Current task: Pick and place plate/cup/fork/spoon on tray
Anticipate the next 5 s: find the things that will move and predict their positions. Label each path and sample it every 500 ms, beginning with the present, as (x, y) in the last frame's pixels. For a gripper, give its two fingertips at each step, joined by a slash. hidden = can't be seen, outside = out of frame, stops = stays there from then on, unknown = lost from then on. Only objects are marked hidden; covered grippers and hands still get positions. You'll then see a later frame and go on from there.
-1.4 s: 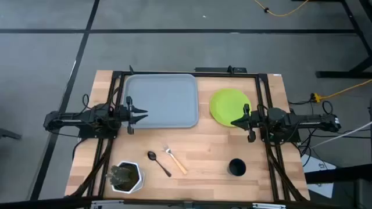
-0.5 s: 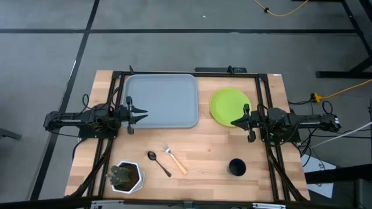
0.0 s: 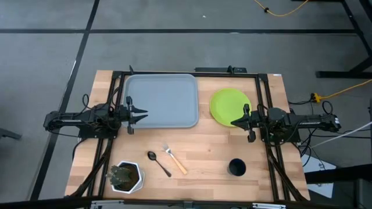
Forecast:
lime green plate: (230, 107) (230, 107) (230, 107) (230, 107) (230, 107) (230, 107) (230, 107) (230, 107) (230, 107) (231, 106) (225, 102)
robot's right gripper: (231, 123)/(231, 123) (231, 123)/(231, 123) (231, 123)/(231, 122) (244, 109)/(244, 109) (261, 108)/(261, 108) (227, 108)/(227, 108) (223, 113)/(223, 113) (222, 118)/(223, 116) (225, 128)/(225, 124) (224, 125)/(226, 121) (221, 116)/(222, 116)

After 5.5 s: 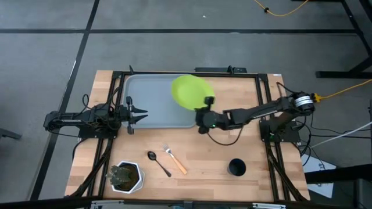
lime green plate: (193, 92) (166, 102) (153, 102) stops
robot's right gripper: (194, 109)/(194, 109) (169, 116)/(169, 116) (158, 117)/(158, 116) (160, 114)/(159, 112) (160, 114)/(159, 112) (159, 114)/(159, 113) (159, 115)/(159, 112) (166, 115)/(166, 111) (202, 120)/(203, 116) (234, 143)/(236, 140) (238, 155)/(240, 152)

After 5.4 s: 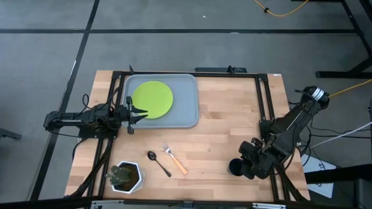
black cup: (237, 167) (230, 159) (222, 147) (204, 117) (185, 87) (185, 86) (188, 87) (186, 89) (185, 89) stops
robot's right gripper: (240, 162)/(241, 158) (237, 164)/(238, 160) (223, 134)/(223, 134) (193, 92)/(193, 92) (185, 82)/(185, 82) (185, 81)/(185, 81) (187, 81)/(187, 81) (185, 84)/(185, 84) (184, 84)/(185, 83) (183, 82)/(184, 80) (183, 76)/(184, 74)

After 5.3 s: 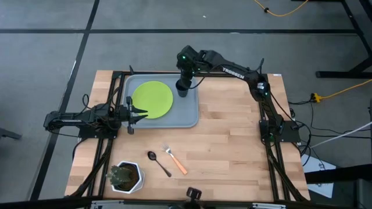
fork with wooden handle: (176, 160) (176, 160) (176, 160) (176, 160) (176, 160) (176, 160) (175, 159) (175, 158) (175, 155) (175, 149) (177, 128)
robot's right gripper: (182, 75)/(183, 72) (186, 97)/(187, 94) (184, 115)/(185, 113) (182, 140)/(184, 137) (176, 150)/(177, 148) (169, 153)/(171, 151) (168, 156)/(170, 153) (174, 161)/(178, 157) (176, 164)/(179, 160) (176, 155)/(178, 154) (177, 129)/(178, 129)

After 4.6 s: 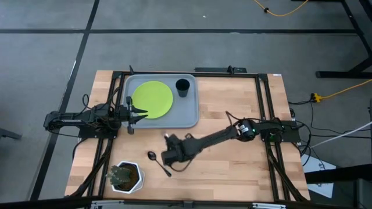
fork with wooden handle: (176, 147) (178, 124) (184, 117) (183, 111) (183, 107) (186, 109) stops
robot's right gripper: (174, 149)/(176, 148) (179, 127)/(180, 126) (184, 120)/(186, 120) (182, 113)/(184, 113) (184, 112)/(185, 112) (185, 113)/(187, 113) (185, 110)/(188, 110) (184, 110)/(189, 110) (170, 124)/(175, 122) (153, 161)/(157, 158) (149, 169)/(151, 166)

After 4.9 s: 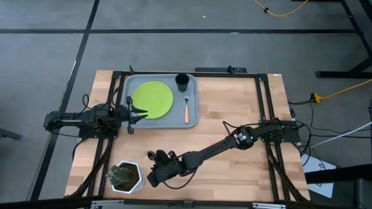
robot's right gripper: (150, 169)/(153, 166) (145, 164)/(147, 161) (142, 158)/(144, 155) (152, 166)/(153, 162) (152, 169)/(153, 165) (158, 160)/(160, 157) (172, 152)/(174, 150) (169, 151)/(172, 148) (178, 152)/(181, 150) stops

